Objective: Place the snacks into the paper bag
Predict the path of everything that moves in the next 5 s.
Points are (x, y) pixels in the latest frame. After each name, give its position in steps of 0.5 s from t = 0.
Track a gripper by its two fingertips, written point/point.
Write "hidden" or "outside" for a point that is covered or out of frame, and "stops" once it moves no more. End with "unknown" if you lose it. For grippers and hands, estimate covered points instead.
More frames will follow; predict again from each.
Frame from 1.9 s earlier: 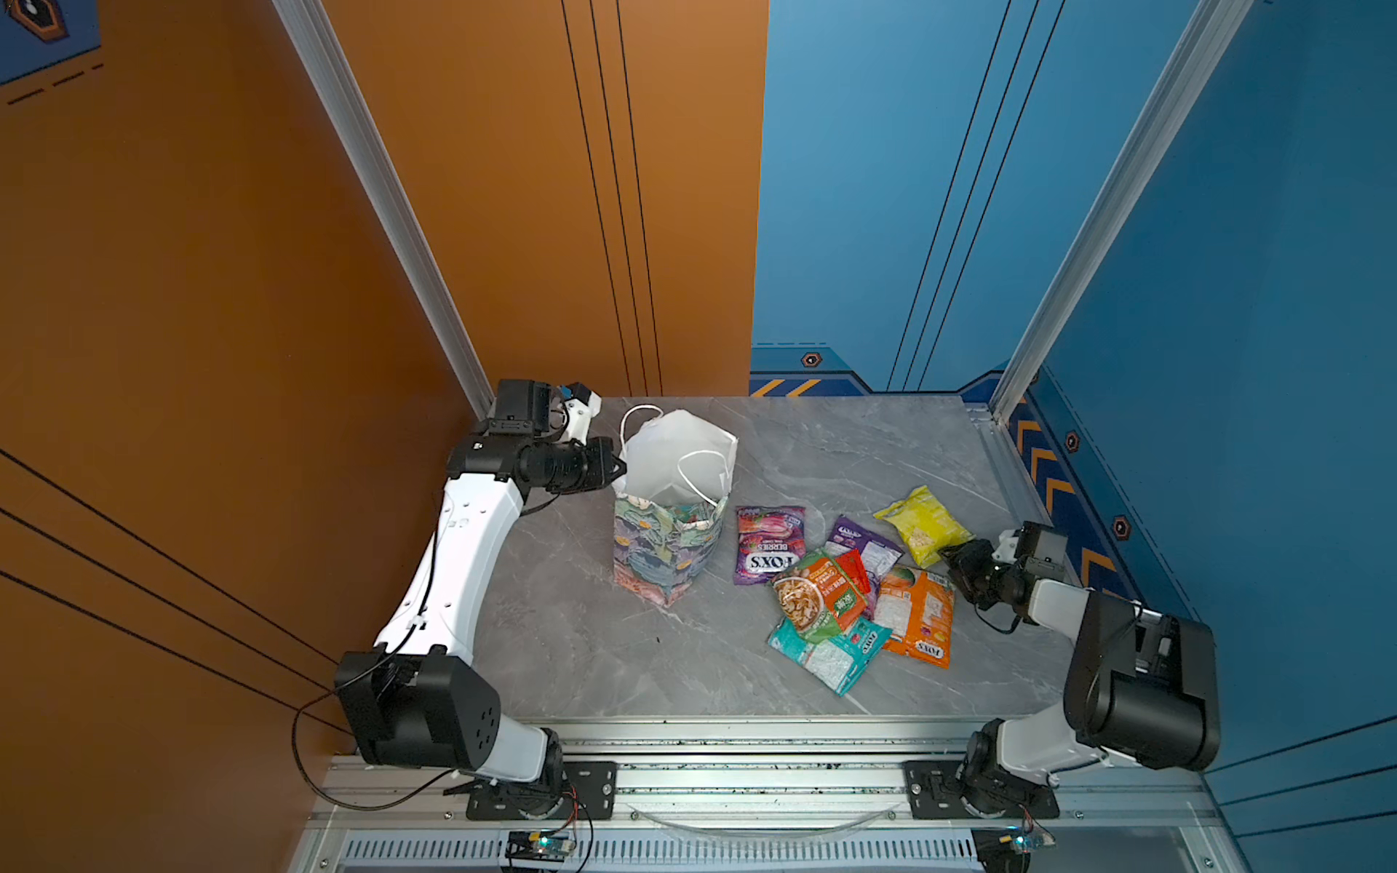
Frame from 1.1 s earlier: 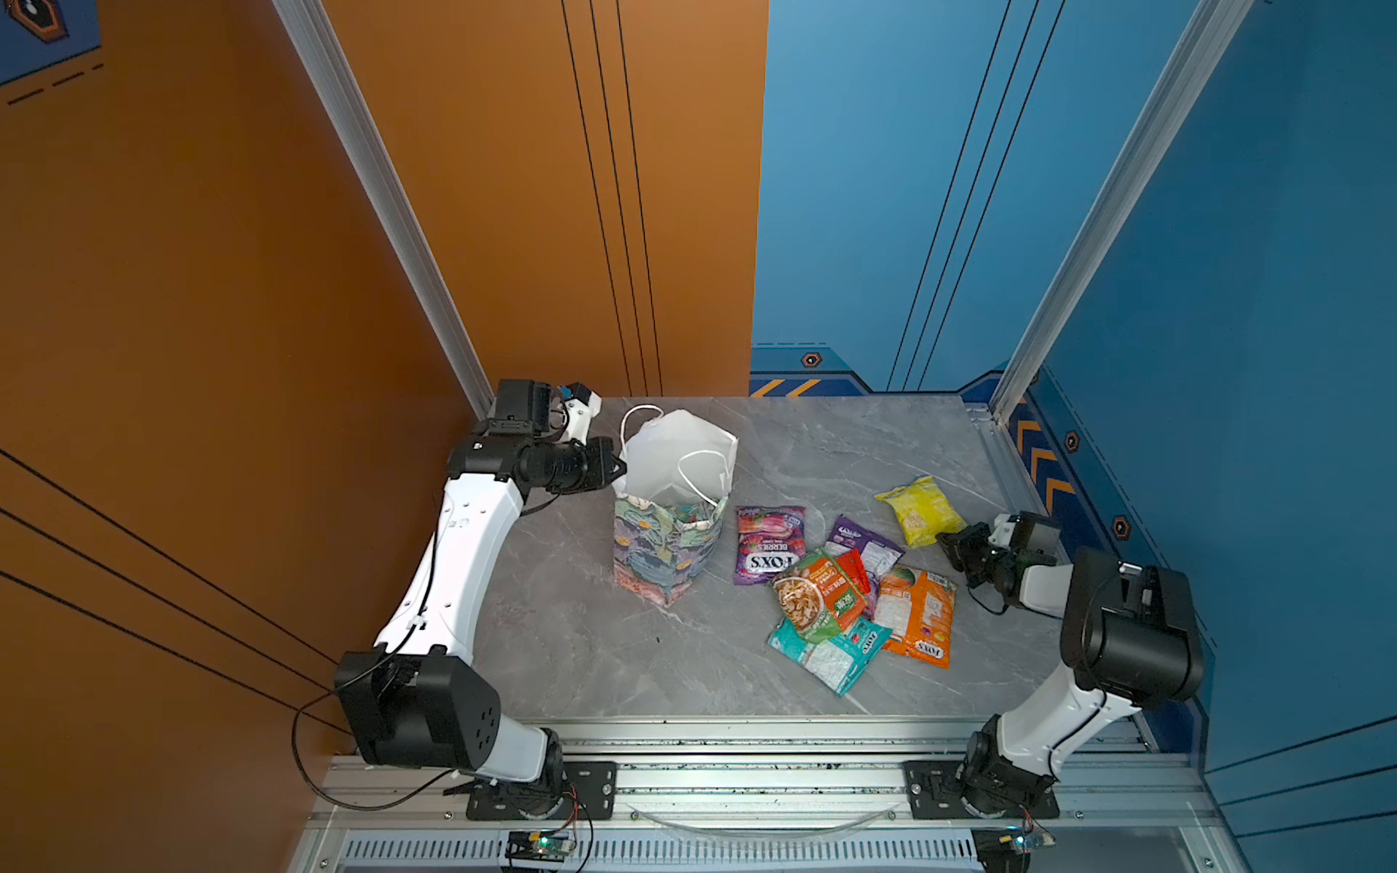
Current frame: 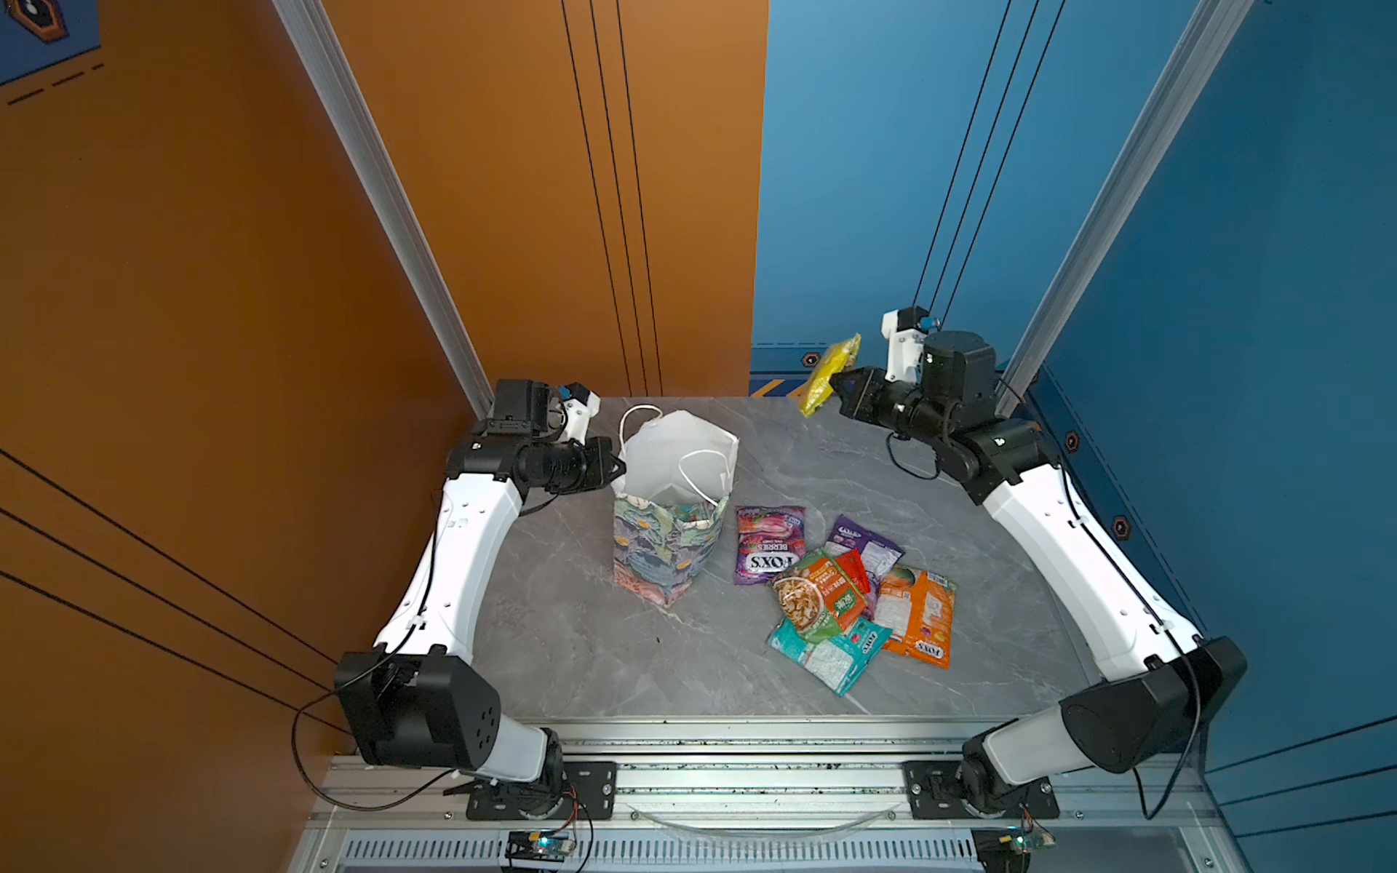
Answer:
yellow chip bag: (825, 375) (725, 383) (680, 414) (689, 434) (683, 450) (678, 464) (672, 466) (668, 474) stops
robot's right gripper: (834, 380)/(835, 380) (725, 364)/(726, 364) (690, 416)/(691, 416) (705, 435)/(706, 435) (697, 452)/(698, 452) (685, 459)/(686, 459) (683, 442)/(698, 443) (751, 409)/(781, 416) (830, 518)/(868, 534) (854, 589)/(887, 611) (860, 636)/(887, 659)

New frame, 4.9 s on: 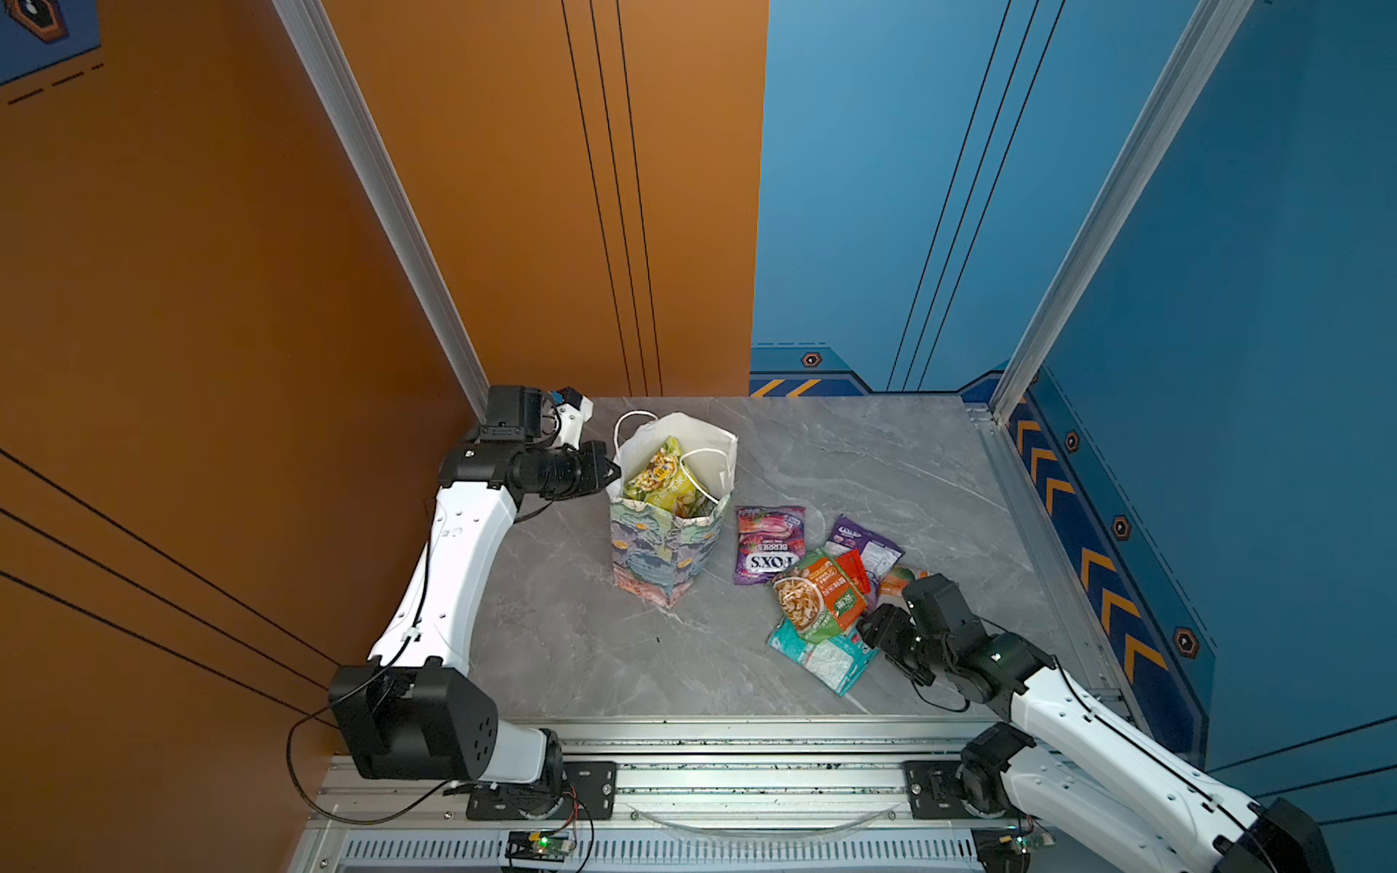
teal snack bag: (830, 648) (830, 648) (827, 646) (827, 636) (836, 595) (828, 519) (788, 436) (750, 373) (725, 391) (700, 409) (683, 443)
green and orange food packet: (819, 594) (819, 594) (816, 594) (810, 591) (789, 590) (768, 594) stops
small red packet: (851, 574) (851, 574) (849, 574) (845, 571) (835, 550) (823, 523) stops
robot's right gripper: (858, 626)/(887, 650) (861, 641)/(880, 661) (863, 634)/(872, 646) (864, 637)/(865, 638) (865, 570)/(866, 571) (841, 487)/(841, 488) (799, 405)/(800, 406) (742, 331)/(742, 332) (691, 344)/(692, 344) (686, 379)/(687, 379) (681, 413)/(681, 413)

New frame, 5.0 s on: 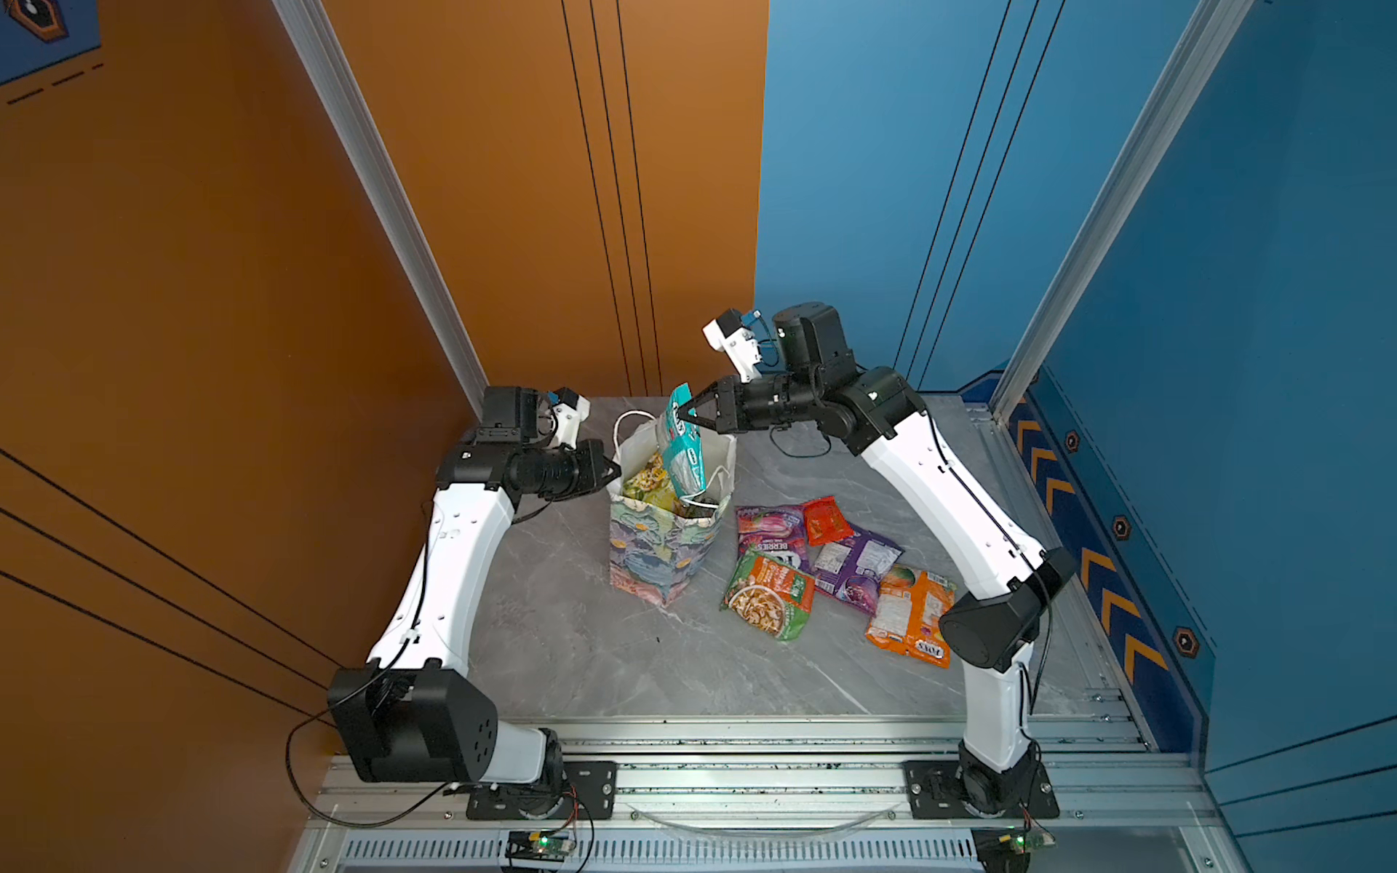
teal snack bag: (683, 443) (680, 469) (673, 491) hidden hidden hidden hidden hidden hidden hidden hidden
green and orange food packet: (768, 594) (768, 594) (768, 594) (768, 594) (768, 594) (768, 594) (768, 594) (768, 594) (761, 590) (748, 585) (740, 576)
robot's right gripper: (681, 413)/(681, 413) (678, 449)/(678, 448) (660, 481)/(660, 480) (637, 484)/(652, 483) (698, 401)/(727, 397) (783, 519)/(815, 522) (808, 601)/(832, 615) (798, 610)/(817, 626) (772, 608)/(784, 621) (769, 612)/(770, 613) (768, 584)/(769, 584)

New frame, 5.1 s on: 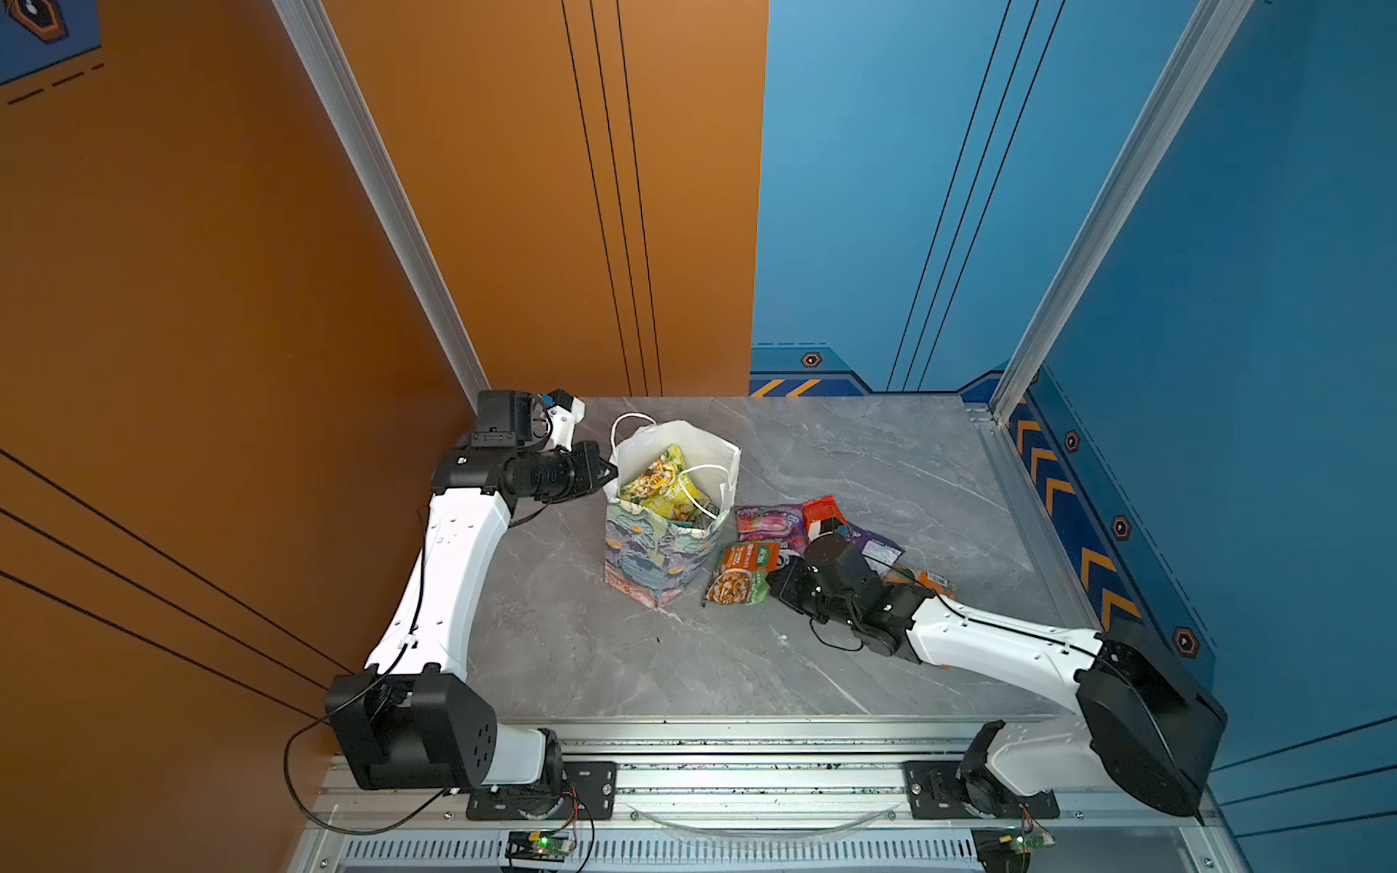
green and orange food packet: (742, 572) (769, 542) (788, 478) (771, 384) (692, 378) (683, 419) (697, 429) (711, 439) (722, 450) (717, 468) (705, 496)
robot's right gripper: (769, 578)/(770, 578) (776, 551)/(777, 551) (791, 469)/(792, 469) (771, 379)/(771, 379) (692, 370)/(693, 370) (678, 410)/(679, 410) (698, 434)/(699, 434) (715, 444)/(716, 444) (725, 449)/(726, 449) (720, 461)/(722, 461) (677, 437)/(703, 439)

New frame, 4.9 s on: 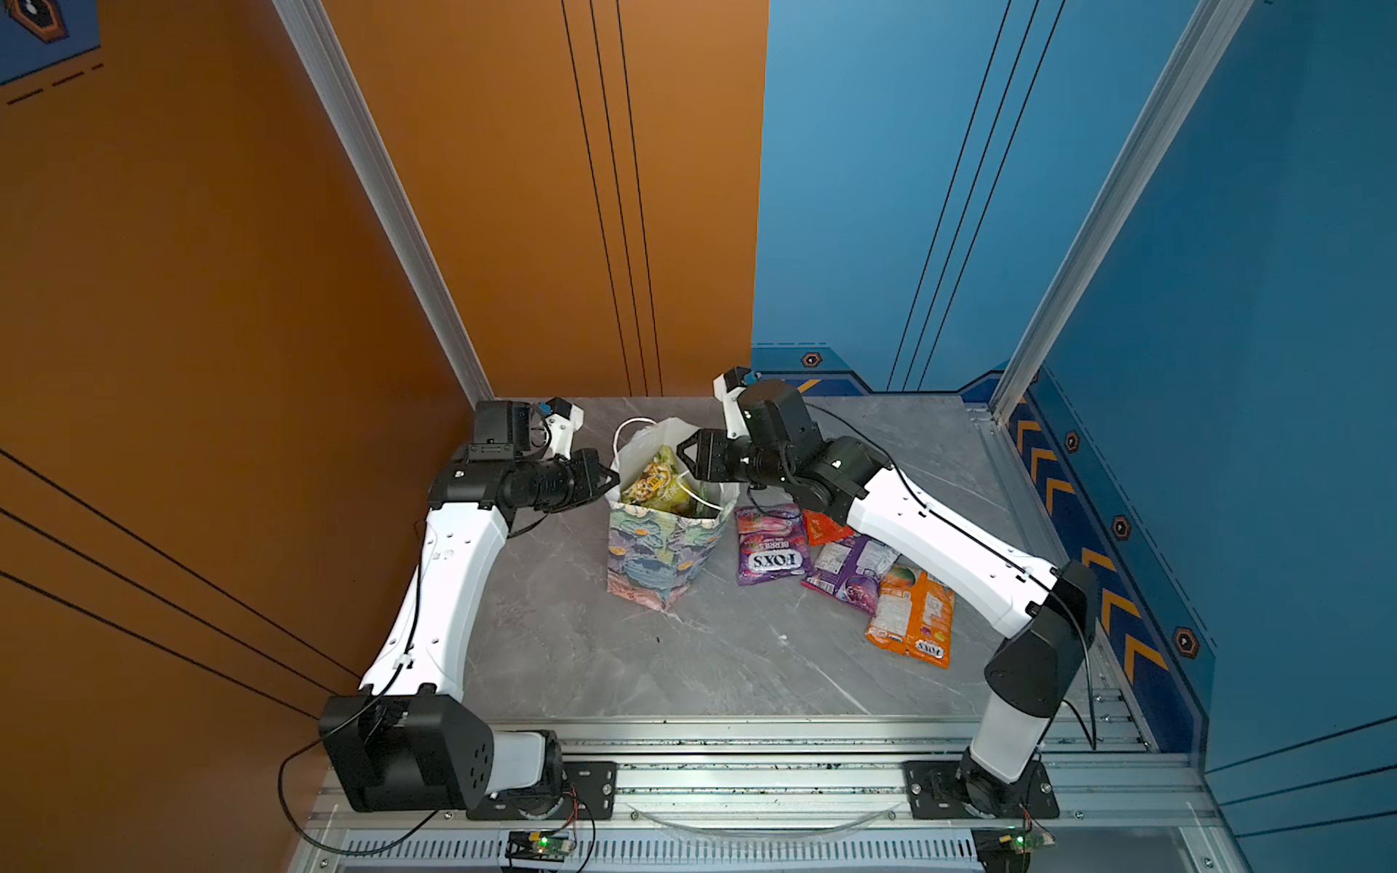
orange snack bag: (915, 615) (915, 615) (915, 615) (915, 615) (910, 613) (897, 598) (896, 595) (901, 587) (909, 565) (892, 535) (843, 484)
robot's right gripper: (679, 449)/(704, 451) (752, 443)/(781, 448) (854, 538)/(894, 558) (931, 591)/(968, 630) (919, 603)/(947, 642) (906, 596)/(925, 624) (914, 604)/(929, 627) (913, 600)/(914, 602) (926, 558)/(927, 559) (905, 533)/(907, 534) (851, 480)/(853, 481)

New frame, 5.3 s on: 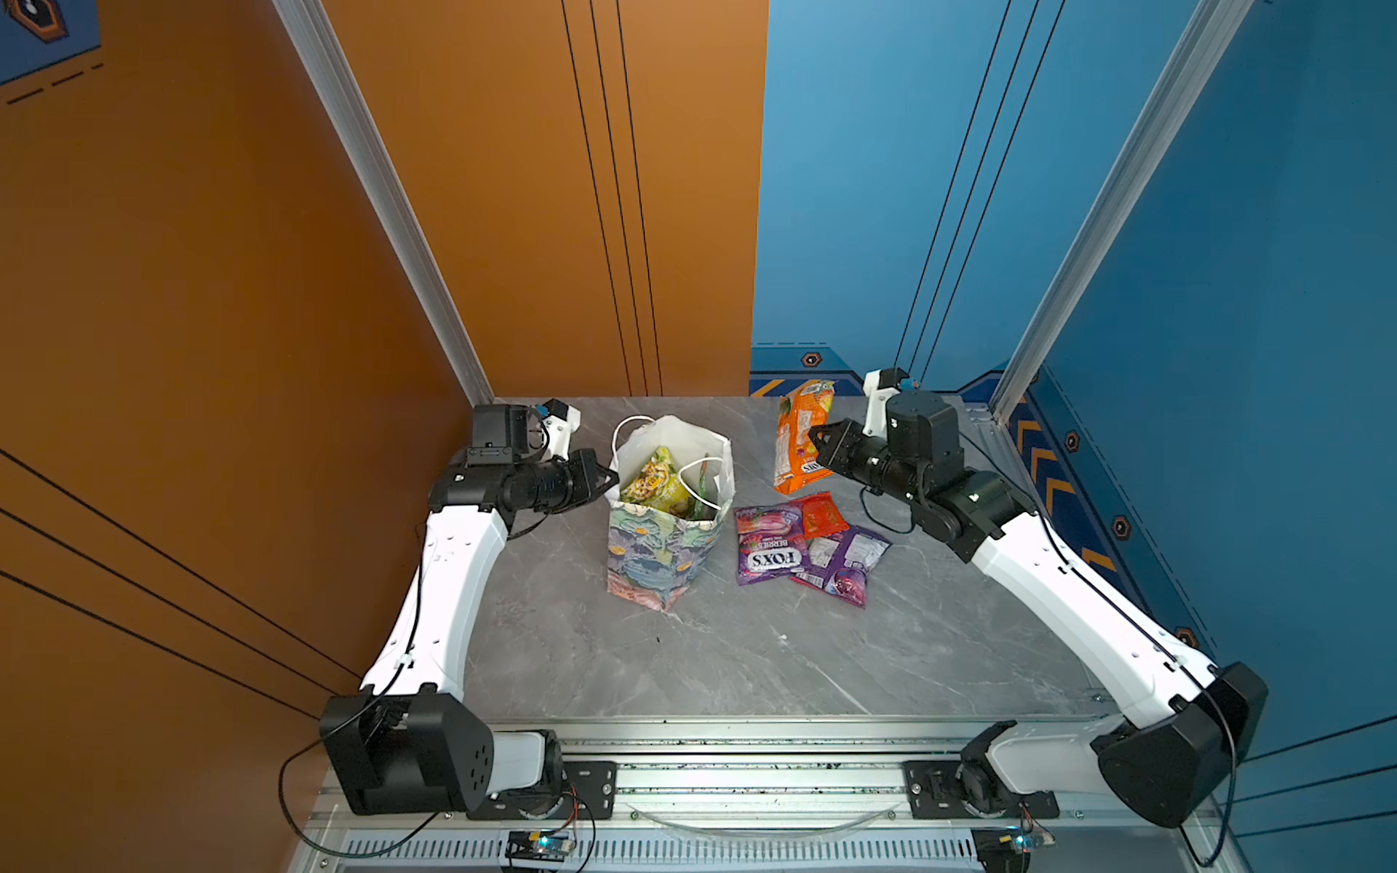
orange snack bag: (803, 436) (755, 378) (705, 360) (689, 405) (694, 437) (690, 461) (678, 459) (685, 493) (696, 489) stops
robot's right gripper: (813, 432)/(814, 433) (764, 371)/(765, 372) (715, 355)/(717, 356) (693, 402)/(695, 402) (702, 432)/(704, 432) (694, 456)/(696, 457) (682, 443)/(683, 444) (673, 421)/(702, 436) (803, 417)/(833, 436) (887, 528)/(924, 559) (869, 570)/(900, 599)

